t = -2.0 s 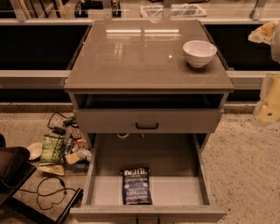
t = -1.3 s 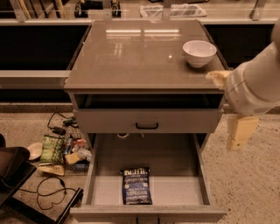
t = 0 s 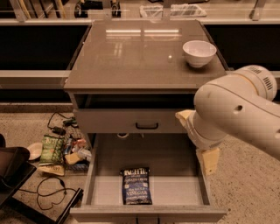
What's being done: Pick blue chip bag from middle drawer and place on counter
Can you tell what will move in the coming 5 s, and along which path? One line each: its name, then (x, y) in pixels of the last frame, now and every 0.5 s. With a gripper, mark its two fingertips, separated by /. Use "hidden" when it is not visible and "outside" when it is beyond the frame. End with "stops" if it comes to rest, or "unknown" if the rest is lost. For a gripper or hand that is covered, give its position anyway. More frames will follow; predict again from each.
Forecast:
blue chip bag: (136, 186) (136, 186) (136, 186) (136, 186) (136, 186) (136, 186) (135, 187) (134, 188) (134, 189) (135, 189) (134, 173)
robot gripper with tan fingers: (176, 115)/(209, 173) (155, 137)/(190, 184) (133, 160)/(171, 195) (118, 176)/(157, 201) (115, 179)/(155, 198) (116, 182)/(152, 197) (122, 185)/(148, 195) (128, 187)/(143, 194) (129, 188)/(142, 193) (130, 186)/(143, 191) (128, 170)/(143, 176)

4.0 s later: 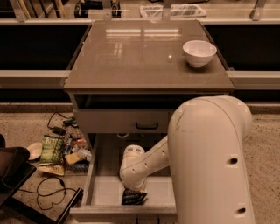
blue chip bag: (134, 189) (135, 189) (134, 173) (133, 151) (127, 112) (121, 75) (115, 55) (116, 43) (115, 42) (117, 35) (121, 45)
robot gripper with tan fingers: (129, 188)/(142, 193) (130, 186)/(143, 191) (128, 170)/(143, 176) (124, 146)/(142, 154) (118, 106)/(139, 115) (112, 67)/(134, 79) (105, 47)/(128, 60) (108, 39)/(129, 49) (108, 39)/(126, 47) (111, 31)/(128, 40) (105, 31)/(130, 44)

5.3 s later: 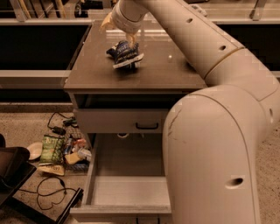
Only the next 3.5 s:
robot gripper with tan fingers: (100, 31)/(132, 47) (108, 20)/(140, 40) (116, 10)/(149, 33) (130, 2)/(163, 19) outside outside (232, 0)/(247, 35) (238, 0)/(253, 56)

